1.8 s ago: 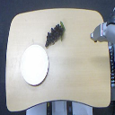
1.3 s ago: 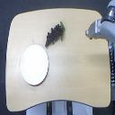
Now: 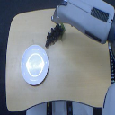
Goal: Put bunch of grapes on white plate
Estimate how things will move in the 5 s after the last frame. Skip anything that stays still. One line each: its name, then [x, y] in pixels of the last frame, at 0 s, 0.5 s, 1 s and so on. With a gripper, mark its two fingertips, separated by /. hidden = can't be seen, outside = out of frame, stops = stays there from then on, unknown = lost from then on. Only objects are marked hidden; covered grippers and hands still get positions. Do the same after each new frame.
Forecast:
bunch of dark grapes: [55, 34] [55, 35] [55, 35] [55, 35] [55, 38] [54, 39] [54, 39] [54, 39] [54, 39] [54, 38] [56, 32]
grey robot gripper: [57, 24]/[72, 26] [55, 26]/[70, 29] [53, 29]/[67, 31] [51, 31]/[65, 33] [52, 34]/[65, 37] [53, 35]/[64, 37] [54, 34]/[62, 35] [56, 34]/[60, 35] [57, 33]/[59, 33] [57, 30]/[59, 30] [56, 24]/[59, 24]

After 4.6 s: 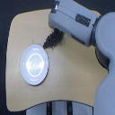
bunch of dark grapes: [54, 38] [56, 31] [59, 27] [52, 36] [45, 44] [39, 53] [35, 63] [32, 69] [31, 72] [32, 72] [32, 70]
grey robot gripper: [57, 29]/[59, 30] [56, 22]/[59, 23] [56, 19]/[59, 19] [49, 28]/[52, 28] [42, 37]/[45, 37] [36, 47]/[39, 47] [33, 56]/[36, 56] [29, 63]/[32, 62] [30, 67]/[33, 67] [33, 67]/[36, 66] [37, 65]/[39, 65]

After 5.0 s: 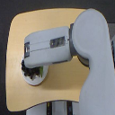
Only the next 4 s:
grey robot gripper: [37, 65]/[39, 65] [35, 63]/[40, 63] [34, 61]/[41, 61] [33, 59]/[42, 59] [30, 56]/[42, 55] [27, 52]/[41, 52] [28, 46]/[44, 46] [35, 35]/[52, 36] [42, 24]/[59, 26]

